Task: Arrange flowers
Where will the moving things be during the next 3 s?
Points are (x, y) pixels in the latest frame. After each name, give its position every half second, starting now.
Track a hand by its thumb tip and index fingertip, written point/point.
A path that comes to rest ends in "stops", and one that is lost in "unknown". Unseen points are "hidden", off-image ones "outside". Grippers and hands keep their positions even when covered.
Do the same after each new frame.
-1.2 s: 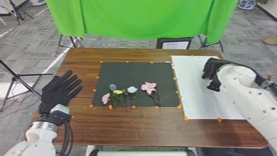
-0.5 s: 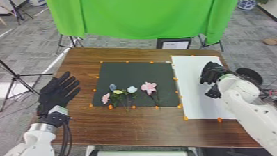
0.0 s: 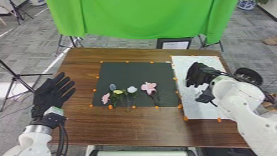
left hand: (74, 89)/(73, 83) (75, 90)/(74, 83) (74, 90)/(73, 83) (72, 90)/(69, 83) (68, 88)/(64, 81) (60, 83)/(55, 76) (59, 82)/(53, 75)
right hand: (190, 84)/(187, 86) (168, 91)/(166, 93) (168, 92)/(166, 95) (168, 81)/(172, 75) (195, 76)/(179, 58) (182, 60)/(184, 54) (184, 62)/(185, 55)

